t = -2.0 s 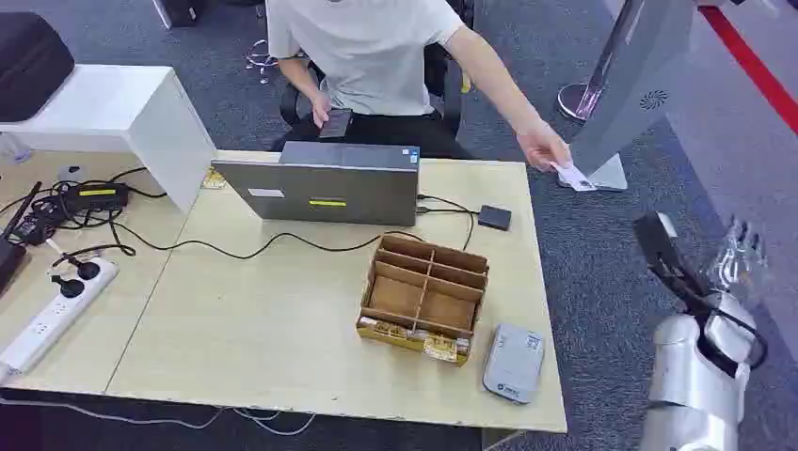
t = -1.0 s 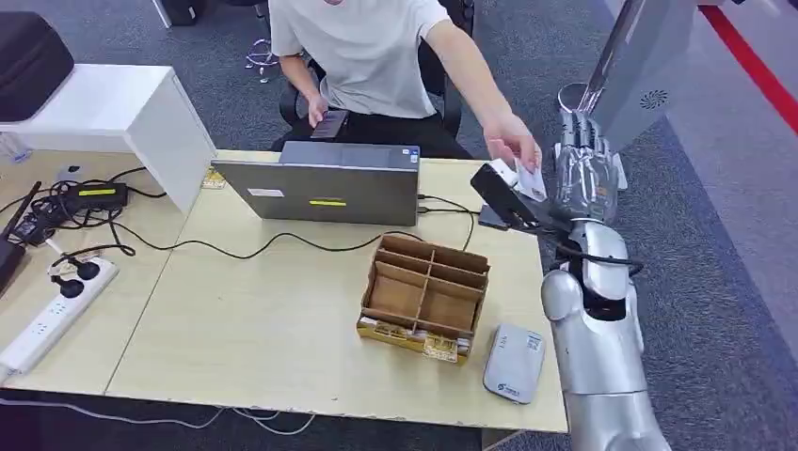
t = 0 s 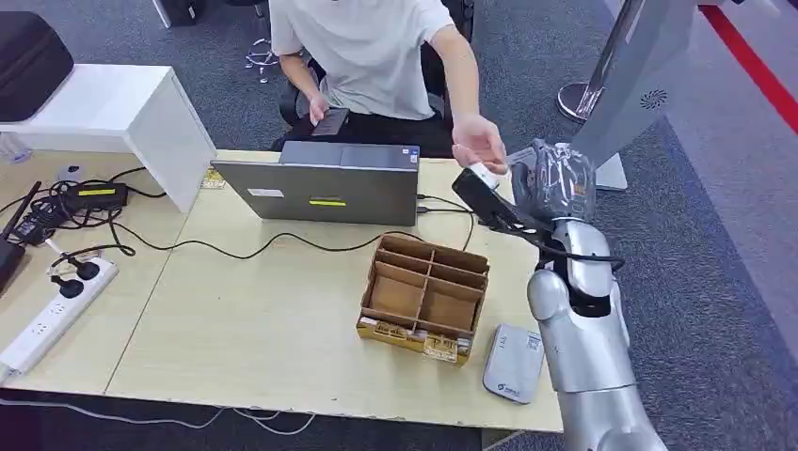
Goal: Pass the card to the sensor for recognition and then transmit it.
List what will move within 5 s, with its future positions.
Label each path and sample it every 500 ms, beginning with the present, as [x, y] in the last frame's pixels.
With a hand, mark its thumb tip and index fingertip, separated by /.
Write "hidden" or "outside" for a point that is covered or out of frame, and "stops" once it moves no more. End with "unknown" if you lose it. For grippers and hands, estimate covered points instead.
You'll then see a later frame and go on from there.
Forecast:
white ID card: [524, 159] [546, 187] [576, 225] [580, 225] [571, 243] [534, 317] [527, 329] [522, 338] [518, 334] [515, 326] [540, 222]
five-fingered robot hand: [519, 163]/[535, 147] [541, 189]/[557, 178] [575, 227]/[596, 215] [579, 228]/[600, 217] [569, 246]/[588, 235] [531, 321]/[539, 309] [525, 333]/[534, 320] [520, 342]/[526, 330] [515, 337]/[521, 324] [510, 328]/[516, 315] [536, 227]/[547, 213]
human hand on the right: [475, 162]/[503, 172] outside outside outside outside outside outside [441, 6]/[459, 0] [455, 90]/[470, 90] [471, 196]/[485, 202] [499, 189]/[503, 200]

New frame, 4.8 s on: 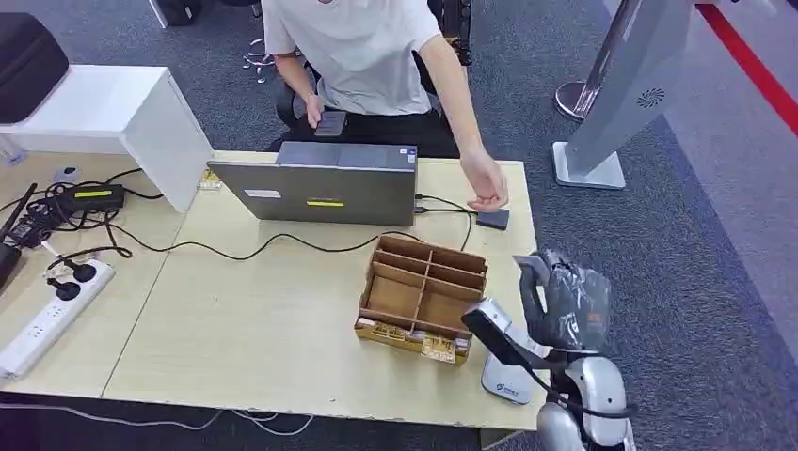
white ID card: [531, 264] [554, 158] [537, 170] [487, 168] [447, 165] [440, 170] stops
five-fingered robot hand: [527, 268]/[537, 255] [550, 166]/[562, 148] [529, 175]/[559, 126] [513, 184]/[556, 113] [511, 225]/[558, 132] [514, 287]/[566, 196] [509, 342]/[564, 268] [478, 370]/[513, 299] [448, 399]/[463, 330] [439, 400]/[443, 333] [434, 387]/[438, 320]
human hand on the right: [471, 203]/[484, 209] [540, 168]/[531, 186] [542, 166]/[535, 182] [495, 161]/[507, 175] [449, 163]/[464, 174] [432, 163]/[444, 172] [426, 159]/[440, 168] [443, 159]/[455, 167] [460, 158]/[471, 166] [323, 12]/[322, 26] [328, 0]/[318, 0]

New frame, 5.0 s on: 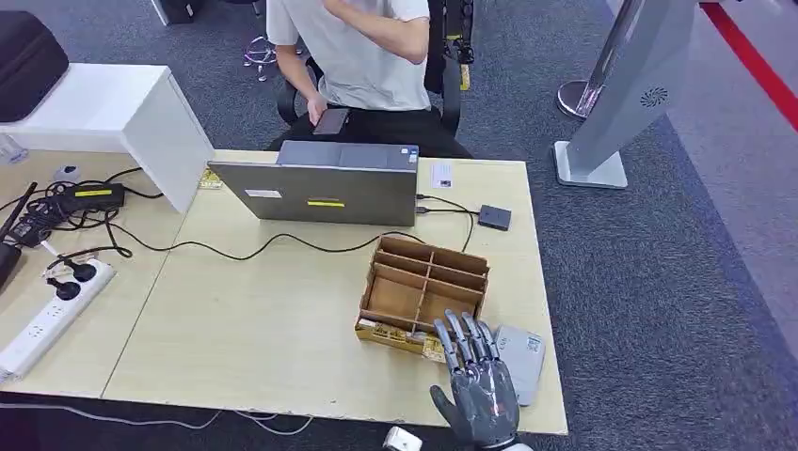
orange patterned card: [440, 349] [440, 349] [440, 349] [442, 350] [445, 324] [469, 242] [501, 158] hidden hidden [475, 174] [476, 178]
five-fingered robot hand: [434, 387]/[438, 320] [432, 378]/[438, 310] [427, 375]/[434, 307] [432, 363]/[436, 331] [439, 329]/[444, 316] [464, 246]/[474, 232] [494, 165]/[512, 139] [492, 169]/[521, 120] [490, 174]/[529, 100] [534, 182]/[582, 112] [635, 237]/[697, 181]
human hand on the right: [328, 0]/[318, 0] [330, 0]/[320, 1] [312, 16]/[303, 21] outside outside outside [354, 49]/[345, 57] [407, 105]/[408, 112] [460, 160]/[470, 167] [453, 154]/[474, 168] [456, 152]/[481, 164]

